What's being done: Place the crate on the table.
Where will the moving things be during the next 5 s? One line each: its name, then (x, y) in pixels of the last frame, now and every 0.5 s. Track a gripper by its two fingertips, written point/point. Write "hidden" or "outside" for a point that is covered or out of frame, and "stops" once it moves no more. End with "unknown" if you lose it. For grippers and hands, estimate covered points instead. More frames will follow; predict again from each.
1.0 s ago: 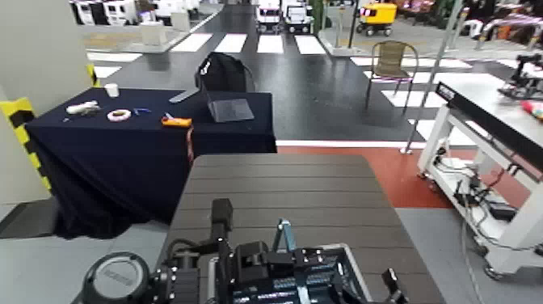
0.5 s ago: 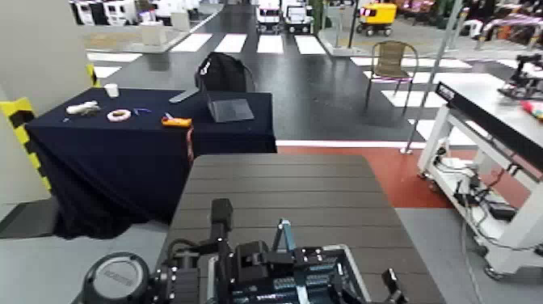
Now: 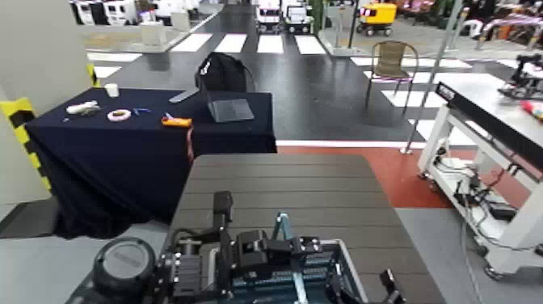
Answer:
blue plastic crate with handle: (283, 292) (289, 271) (293, 250) (304, 250) (305, 249) (304, 255) (307, 262) stops
left gripper: (319, 245)/(316, 241) (322, 220)/(318, 217) (323, 201)/(320, 199) (333, 198)/(329, 195) (331, 197)/(328, 194) (326, 206)/(322, 203) (315, 214)/(306, 211) (292, 204)/(272, 202) (257, 185)/(227, 189) (222, 201)/(183, 203) (207, 226)/(156, 225)

